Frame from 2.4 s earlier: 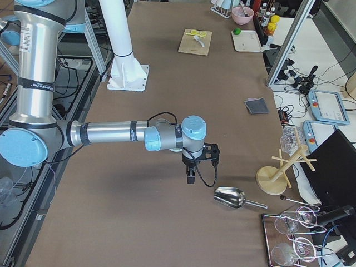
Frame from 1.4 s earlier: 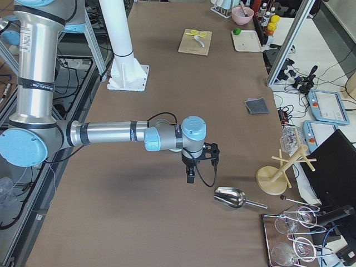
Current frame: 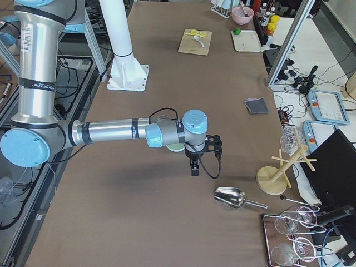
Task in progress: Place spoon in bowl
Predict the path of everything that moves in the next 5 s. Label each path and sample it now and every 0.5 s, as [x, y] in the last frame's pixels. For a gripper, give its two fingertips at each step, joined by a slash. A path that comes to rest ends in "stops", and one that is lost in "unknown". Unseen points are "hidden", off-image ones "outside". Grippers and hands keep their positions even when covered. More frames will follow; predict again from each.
light green bowl: [176, 143] [176, 143] [176, 143] [176, 143] hidden hidden [180, 121] hidden hidden hidden [197, 71]
robot's left gripper: outside outside [211, 0]/[208, 4] [209, 1]/[207, 5] [209, 1]/[206, 5] [209, 1]/[206, 5] [209, 1]/[206, 5] [210, 1]/[207, 5] [214, 6]/[211, 9] [214, 22]/[208, 26] [211, 32]/[204, 35]
robot's right gripper: [194, 153]/[196, 171] [195, 134]/[199, 151] [189, 132]/[194, 148] [184, 142]/[188, 158] [182, 139]/[185, 154] [181, 143]/[183, 153] [181, 143]/[181, 143] [192, 112]/[192, 113] [200, 86]/[200, 86] [196, 77]/[196, 77] [194, 77]/[194, 77]

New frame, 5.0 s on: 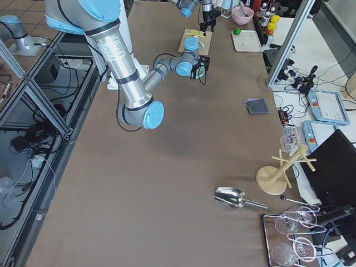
white spoon: [199, 41] [199, 41] [199, 41] hidden hidden hidden [199, 41] [200, 40] [202, 45] [202, 56] [199, 68]
robot's left gripper: [211, 31]/[204, 35] [211, 34]/[204, 37] [210, 36]/[202, 40] [208, 38]/[200, 42] [205, 37]/[198, 41] [203, 40]/[196, 42] [200, 42]/[198, 42] [202, 41]/[201, 42] [208, 46]/[208, 47] [203, 64]/[203, 64] [197, 69]/[197, 69]
robot's right gripper: [194, 77]/[194, 77] [191, 79]/[191, 80] [193, 77]/[192, 79] [202, 68]/[201, 78] [209, 68]/[208, 79] [211, 71]/[210, 83] [213, 73]/[212, 85] [211, 78]/[211, 91] [214, 99]/[215, 113] [214, 117]/[216, 130] [210, 123]/[213, 137]

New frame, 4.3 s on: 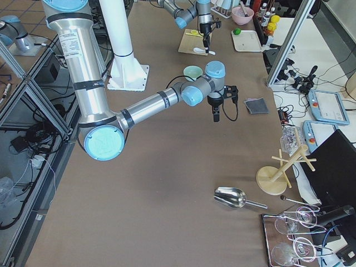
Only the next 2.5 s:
white spoon: [203, 51] [200, 63] [198, 74] stops
robot's left gripper: [205, 57]/[205, 57] [199, 69]/[198, 69] [200, 63]/[199, 65] [215, 35]/[211, 40] [220, 1]/[218, 6] outside
robot's right gripper: [214, 111]/[216, 124] [212, 122]/[215, 135] [208, 123]/[210, 138] [206, 127]/[207, 142] [200, 140]/[202, 156] [195, 150]/[196, 167]

